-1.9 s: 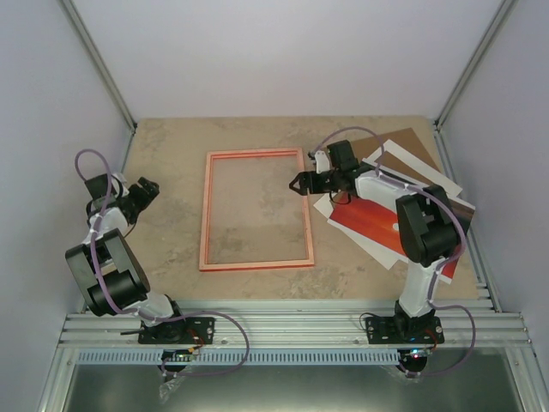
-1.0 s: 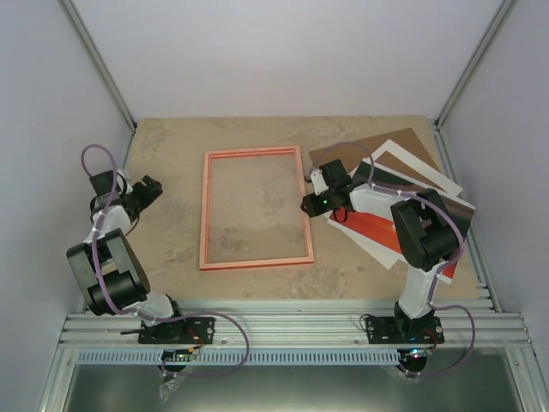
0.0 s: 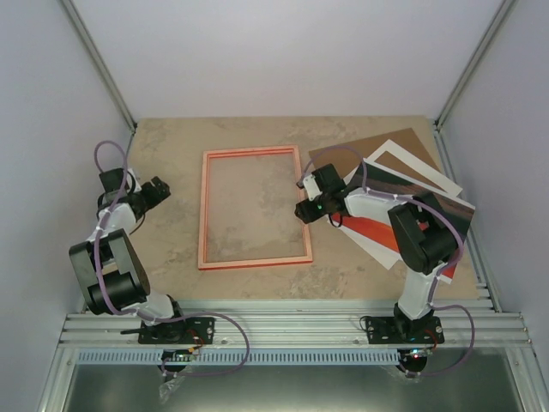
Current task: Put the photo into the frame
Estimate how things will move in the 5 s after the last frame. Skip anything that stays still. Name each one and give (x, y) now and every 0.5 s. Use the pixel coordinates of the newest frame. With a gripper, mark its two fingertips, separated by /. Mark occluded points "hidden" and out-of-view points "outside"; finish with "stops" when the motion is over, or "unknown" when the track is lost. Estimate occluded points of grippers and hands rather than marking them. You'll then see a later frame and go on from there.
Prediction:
salmon wooden picture frame: (253, 206) (254, 205) (255, 211) (257, 212) (263, 216) (268, 219) (263, 216) stops
robot's left gripper: (146, 202)/(168, 186) (166, 199)/(185, 190) (187, 204)/(202, 200) (198, 196)/(209, 195) (201, 193)/(208, 192) (195, 180)/(208, 178) (174, 179)/(188, 175) (174, 183)/(191, 178) (190, 199)/(208, 193) (201, 192)/(214, 186) (198, 194)/(213, 189)
robot's right gripper: (296, 213)/(311, 205) (299, 212)/(309, 207) (302, 218)/(310, 214) (302, 205)/(310, 202) (306, 198)/(310, 197) (314, 200)/(318, 200) (313, 193)/(317, 193) (305, 202)/(314, 204) (298, 203)/(311, 205) (292, 213)/(303, 215) (300, 206)/(314, 206)

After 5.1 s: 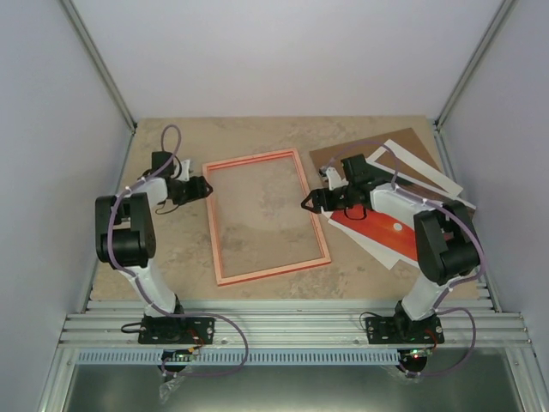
salmon wooden picture frame: (262, 215) (261, 215) (258, 216) (255, 218) (255, 218) (253, 219) (249, 221) stops
robot's left gripper: (196, 195)/(212, 190) (200, 199)/(215, 194) (195, 185)/(212, 180) (260, 146)/(278, 148) (316, 180)/(330, 180) (314, 194)/(325, 195) (318, 209)/(327, 209) (310, 194)/(324, 196) (321, 201)/(332, 204) stops
robot's right gripper: (302, 205)/(319, 203) (300, 219)/(317, 216) (306, 222)/(319, 220) (356, 191)/(371, 188) (376, 208)/(388, 205) (379, 216)/(390, 213) stops

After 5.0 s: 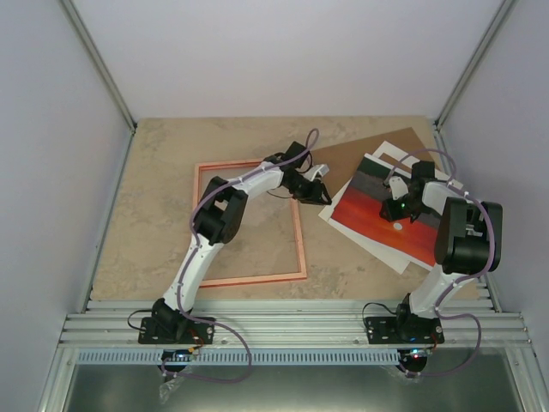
white mat border: (392, 204) (392, 207) (380, 203) (335, 190) (300, 185) (266, 183) (259, 194) (252, 204) (249, 209) stops
red sunset photo: (404, 214) (404, 214) (401, 214) (386, 212) (378, 209) (370, 206) stops
robot's left gripper: (324, 204)/(330, 204) (328, 212)/(328, 212) (321, 207)/(321, 207) (272, 198)/(272, 198) (252, 186)/(252, 186) (216, 203)/(216, 203) (207, 215)/(207, 215) (190, 228)/(204, 221) (171, 209)/(200, 198) (184, 213)/(197, 210) (193, 217)/(197, 215)
robot's right gripper: (381, 216)/(390, 213) (381, 215)/(390, 213) (379, 214)/(390, 211) (380, 209)/(395, 205) (389, 217)/(403, 213) (404, 218)/(418, 215) (378, 185)/(392, 180) (341, 185)/(352, 178) (317, 192)/(326, 186) (302, 199)/(310, 197) (297, 201)/(303, 200)

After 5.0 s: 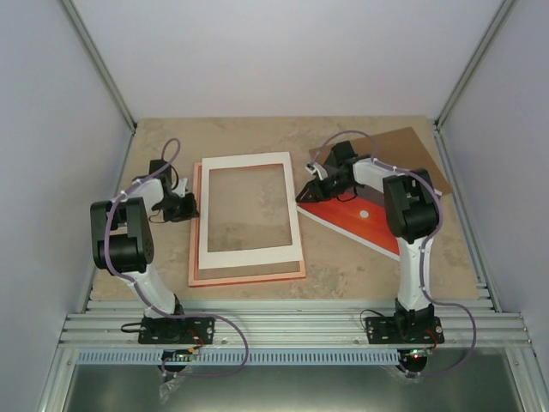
salmon wooden picture frame: (244, 220) (253, 212) (261, 205) (267, 200) stops
white mat border: (249, 209) (258, 202) (267, 195) (274, 190) (274, 190) (270, 196) (268, 199) stops
red sunset photo: (370, 206) (377, 204) (385, 202) (390, 201) stops
brown backing board: (380, 173) (385, 171) (390, 169) stops
robot's left gripper: (193, 216)/(197, 215) (204, 198)/(209, 197) (203, 180)/(228, 183) (240, 200)/(253, 220) (240, 213)/(249, 232) (229, 233)/(236, 252) (224, 232)/(232, 253) (262, 177)/(280, 199) (313, 179)/(335, 193) (335, 180)/(358, 191) (323, 184)/(349, 189)
robot's right gripper: (297, 200)/(303, 200) (327, 195)/(333, 195) (337, 189)/(344, 188) (324, 193)/(331, 192) (325, 192)/(332, 191) (325, 192)/(333, 191) (325, 192)/(333, 191) (361, 175)/(372, 172) (439, 211)/(455, 216) (441, 225)/(459, 235) (436, 224)/(451, 233)

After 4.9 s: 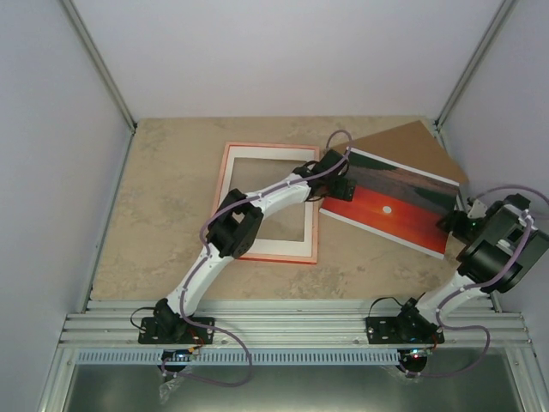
salmon wooden picture frame: (267, 200) (251, 201) stops
white mat border: (268, 199) (252, 200) stops
red sunset photo: (390, 201) (390, 201) (390, 201) (391, 199) (384, 184) (364, 168) (352, 156) (326, 141) (293, 134) (275, 159) (258, 184)
robot's left gripper: (325, 185)/(352, 191) (312, 186)/(338, 188) (329, 199)/(349, 197) (342, 198)/(353, 194) (341, 168)/(341, 168) (329, 150)/(329, 150) (325, 141)/(325, 141) (275, 108)/(287, 96) (93, 119)/(124, 97) (74, 151)/(103, 124) (88, 154)/(115, 129)
robot's right gripper: (437, 224)/(453, 234) (424, 216)/(438, 222) (416, 209)/(428, 214) (413, 208)/(425, 212) (409, 177)/(429, 175) (353, 195)/(375, 173) (359, 175)/(366, 167) (358, 144)/(359, 144) (289, 156)/(289, 156) (251, 165)/(251, 165) (275, 184)/(276, 185)

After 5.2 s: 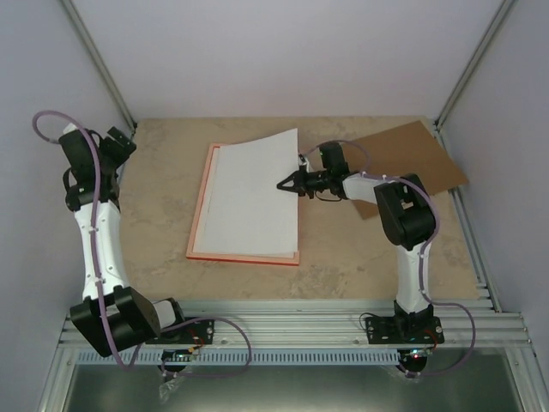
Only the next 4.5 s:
red sunset photo: (250, 197) (241, 184) (232, 172) (225, 172) (228, 195) (240, 202) stops
robot's left gripper: (95, 157)/(121, 132) (98, 158)/(124, 134) (101, 158)/(126, 135) (76, 137)/(104, 112) (74, 139)/(102, 114) (74, 140)/(103, 116) (78, 143)/(106, 119) (79, 144)/(107, 120) (82, 146)/(109, 122) (84, 148)/(111, 124)
robot's right gripper: (278, 187)/(278, 187) (274, 191)/(274, 191) (269, 177)/(269, 177) (237, 162)/(237, 162) (255, 187)/(256, 188) (268, 194)/(268, 194) (269, 195)/(269, 195) (267, 191)/(268, 191) (267, 191)/(274, 196) (261, 190)/(272, 198)

